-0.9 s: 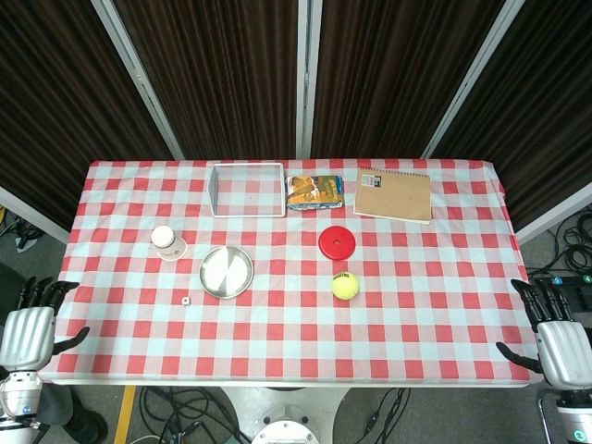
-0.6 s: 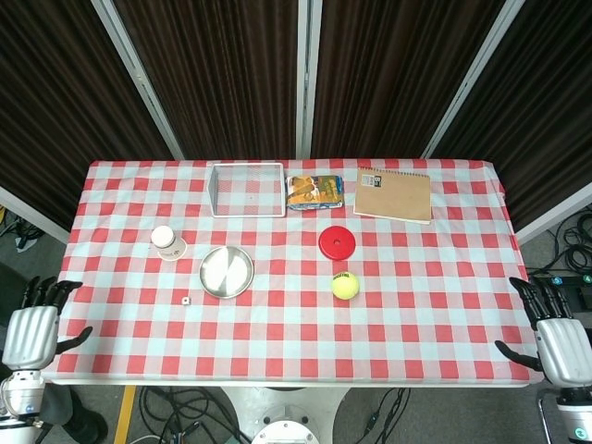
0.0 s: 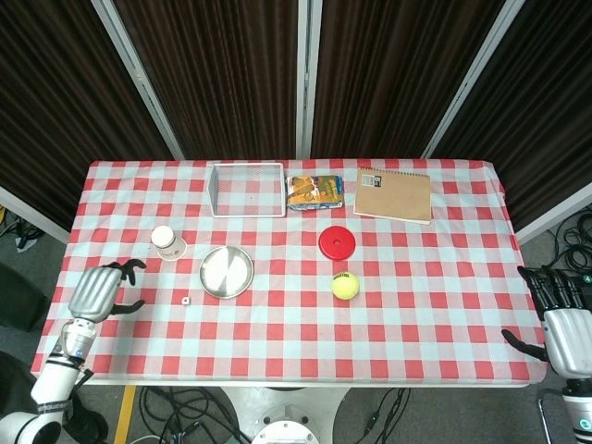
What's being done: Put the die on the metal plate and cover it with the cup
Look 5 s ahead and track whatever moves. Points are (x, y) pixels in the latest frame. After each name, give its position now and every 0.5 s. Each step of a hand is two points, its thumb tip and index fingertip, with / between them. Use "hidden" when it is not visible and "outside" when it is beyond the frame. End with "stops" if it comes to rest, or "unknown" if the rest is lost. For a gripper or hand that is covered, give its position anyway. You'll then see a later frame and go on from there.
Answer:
small white die: (186, 301) (186, 301) (186, 301) (190, 293) (215, 274) (223, 273) stops
white paper cup: (168, 243) (168, 243) (168, 243) (168, 243) (168, 243) (168, 243) (168, 243) (168, 243) (168, 243) (172, 244) (201, 255)
left robot hand: (143, 302)/(145, 266) (177, 303)/(179, 285) (182, 306)/(185, 293) (188, 299)/(189, 288) (212, 281)/(213, 269) (205, 277)/(207, 245) (169, 265)/(160, 224) (170, 255)/(159, 217) (176, 251)/(169, 224) (176, 248)/(173, 228) (204, 261)/(205, 239)

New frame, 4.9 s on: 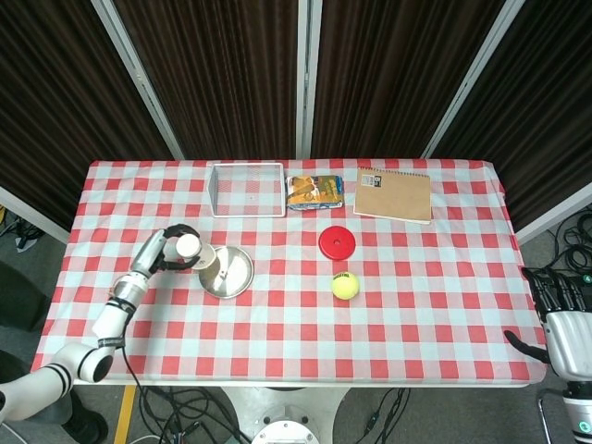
white paper cup: (196, 252) (221, 266) (222, 265) (223, 266) (222, 269) (224, 271) (221, 268) (216, 262) (217, 263) (222, 269) (220, 264)
left robot hand: (199, 258)/(199, 236) (225, 275)/(228, 253) (226, 273)/(229, 251) (228, 274)/(231, 253) (227, 279)/(229, 257) (230, 283)/(233, 261) (228, 279)/(230, 257) (221, 270)/(223, 249) (222, 269)/(224, 248) (228, 279)/(230, 257) (225, 274)/(227, 252)

